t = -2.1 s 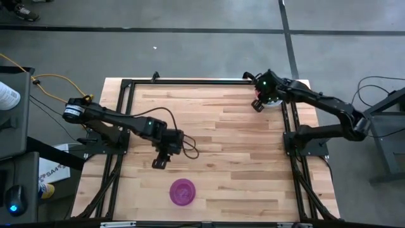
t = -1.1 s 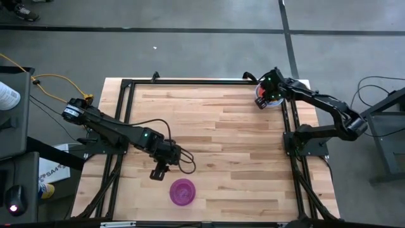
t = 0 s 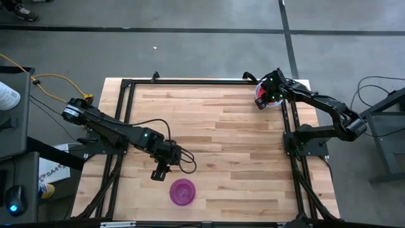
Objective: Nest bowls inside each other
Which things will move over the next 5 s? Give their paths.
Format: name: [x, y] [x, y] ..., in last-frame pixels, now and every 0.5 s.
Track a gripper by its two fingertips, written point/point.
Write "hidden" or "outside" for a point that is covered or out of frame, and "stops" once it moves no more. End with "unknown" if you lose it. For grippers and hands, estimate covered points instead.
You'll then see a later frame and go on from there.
robot's left gripper: [173, 166]/[171, 172] [173, 166]/[171, 172] [173, 166]/[171, 172] [173, 166]/[171, 172] [175, 165]/[173, 171] [177, 165]/[177, 172] [178, 179]/[180, 185] [171, 178]/[175, 182] [170, 184]/[175, 189] stops
robot's right gripper: [261, 97]/[262, 97] [262, 97]/[266, 95] [259, 100]/[263, 96] [251, 97]/[254, 94] [235, 129]/[237, 124] [231, 145]/[232, 139] [231, 147]/[232, 141] [231, 148]/[232, 142] [231, 149]/[232, 143] [231, 149]/[232, 143] [232, 153]/[232, 147]

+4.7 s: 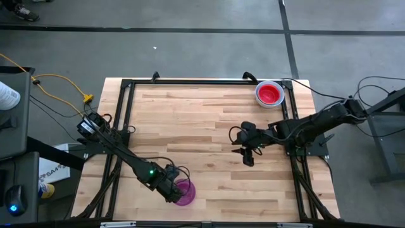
translucent purple bowl: [182, 192] [182, 192] [179, 198] [185, 188] [193, 175] [202, 163] [202, 160] [199, 161] [197, 160] [200, 157] [203, 155]
robot's left gripper: [169, 186]/[174, 190] [170, 186]/[173, 190] [172, 188]/[172, 188] [175, 181]/[175, 181] [190, 162]/[190, 162] [199, 149]/[199, 149] [199, 150]/[199, 150] [199, 148]/[199, 148] [198, 148]/[198, 148] [200, 144]/[200, 144] [203, 143]/[203, 143]
robot's right gripper: [232, 151]/[232, 144] [232, 153]/[232, 147] [232, 154]/[232, 147] [233, 156]/[232, 150] [234, 167]/[232, 160] [235, 172]/[232, 165] [226, 169]/[223, 162] [220, 169]/[217, 163] [219, 168]/[216, 162] [219, 167]/[216, 160] [216, 163]/[213, 157]

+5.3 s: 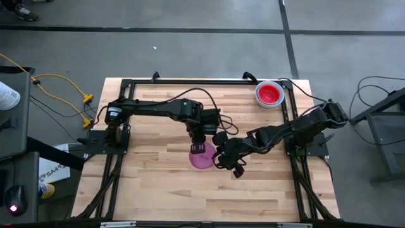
robot's left gripper: [203, 143]/[203, 143] [203, 143]/[203, 143] [202, 143]/[202, 143] [202, 145]/[202, 145] [204, 147]/[204, 147] [204, 148]/[204, 148] [205, 147]/[204, 149] [206, 146]/[205, 148] [207, 147]/[206, 148] [208, 146]/[207, 148] [211, 145]/[209, 148]
robot's right gripper: [215, 164]/[212, 158] [214, 162]/[212, 158] [217, 159]/[214, 155] [217, 158]/[214, 154] [218, 160]/[215, 157] [217, 160]/[215, 158] [216, 159]/[216, 159] [218, 159]/[218, 159] stops

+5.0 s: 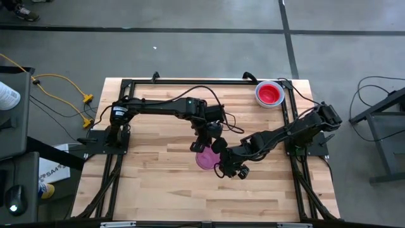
translucent purple bowl: [208, 156] [217, 153] [226, 150] [235, 147] [243, 146] [254, 125] [262, 105] [267, 93] stops
robot's left gripper: [211, 145]/[209, 148] [212, 144]/[210, 149] [212, 143]/[209, 148] [206, 140]/[205, 146] [195, 139]/[194, 145] [181, 142]/[180, 147] [173, 142]/[173, 147] stops
robot's right gripper: [219, 162]/[219, 162] [221, 163]/[221, 163] [230, 165]/[230, 165] [238, 156]/[238, 156] [247, 156]/[247, 156] [254, 138]/[254, 138] [266, 113]/[266, 113] [265, 103]/[265, 103] stops

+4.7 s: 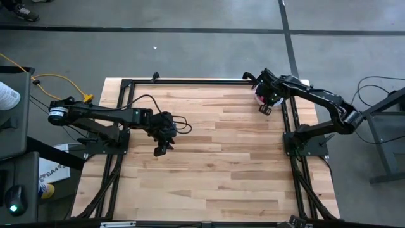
robot's left gripper: [174, 144]/[173, 149] [174, 145]/[173, 150] [174, 146]/[173, 152] [174, 146]/[173, 152] [174, 146]/[173, 151] [177, 145]/[176, 151] [177, 146]/[177, 150] [178, 159]/[175, 165] [167, 160]/[164, 166] [161, 161]/[158, 168] [158, 161]/[155, 168]
robot's right gripper: [267, 101]/[267, 101] [266, 101]/[266, 101] [266, 102]/[267, 101] [267, 102]/[269, 98] [261, 107]/[262, 103] [239, 117]/[241, 113] [221, 130]/[223, 126] [217, 155]/[216, 150] [224, 158]/[223, 153] [233, 154]/[231, 148] [251, 147]/[249, 141]

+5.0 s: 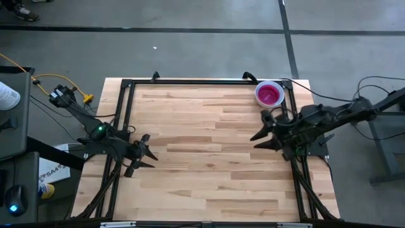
robot's right gripper: [251, 147]/[249, 141] [257, 137]/[255, 132] [261, 138]/[260, 133] [260, 144]/[258, 139] [260, 147]/[258, 142] [259, 148]/[257, 143] [258, 153]/[256, 149] [254, 152]/[253, 147] stops

